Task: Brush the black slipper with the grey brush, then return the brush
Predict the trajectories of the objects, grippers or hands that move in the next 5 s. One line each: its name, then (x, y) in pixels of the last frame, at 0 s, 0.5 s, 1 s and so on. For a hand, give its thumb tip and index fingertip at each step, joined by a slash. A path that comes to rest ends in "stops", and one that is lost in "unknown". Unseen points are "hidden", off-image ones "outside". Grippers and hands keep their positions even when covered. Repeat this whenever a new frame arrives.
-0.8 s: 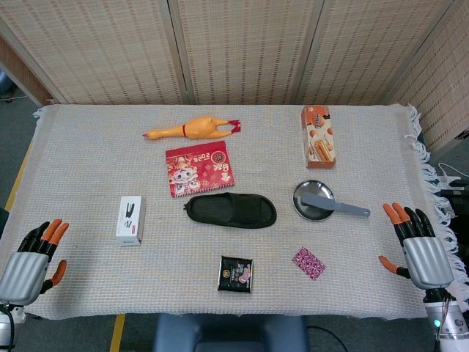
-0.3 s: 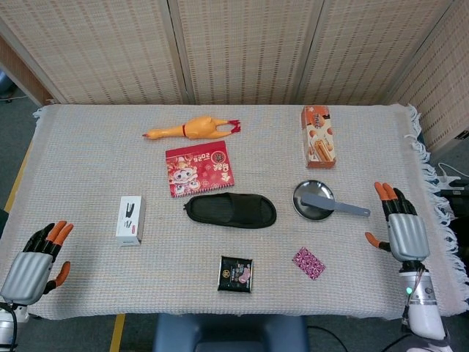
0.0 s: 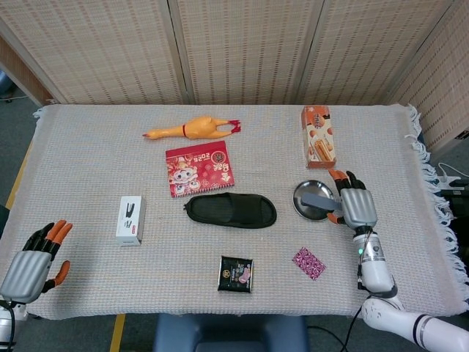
grey brush: (335, 205) (335, 205) (335, 205) (334, 205) (335, 205) (334, 207) (327, 207) (299, 205) (277, 208) (274, 209) (263, 208)
left robot hand: (67, 262)/(71, 224) (66, 262)/(71, 225) (64, 262)/(70, 224) (66, 262)/(71, 225) (67, 263)/(72, 226) (67, 263)/(72, 226) (67, 263)/(72, 226) (66, 264)/(71, 226) (62, 266)/(66, 227) stops
right robot hand: (328, 215)/(330, 170) (319, 213)/(320, 183) (316, 213)/(317, 190) (313, 213)/(314, 194) (312, 213)/(314, 196) (310, 210)/(314, 194) (303, 207)/(307, 191) (275, 208)/(275, 192) (254, 214)/(253, 197) (253, 214)/(251, 198) (242, 213)/(240, 197)

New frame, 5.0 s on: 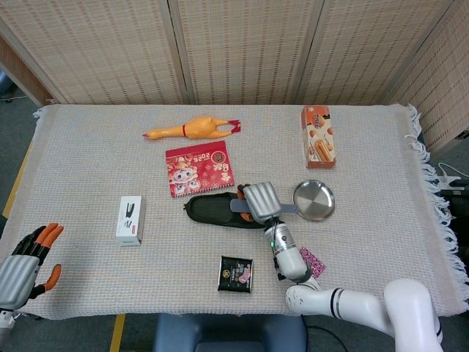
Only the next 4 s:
grey brush: (263, 208) (266, 208) (275, 205) (302, 200) (335, 204) (336, 208) (332, 204) stops
right robot hand: (242, 213)/(240, 197) (245, 213)/(242, 197) (253, 211)/(250, 194) (279, 207)/(276, 190) (311, 211)/(308, 194) (314, 212)/(310, 195) (313, 206)/(307, 186) (318, 208)/(308, 174) (335, 221)/(326, 179)

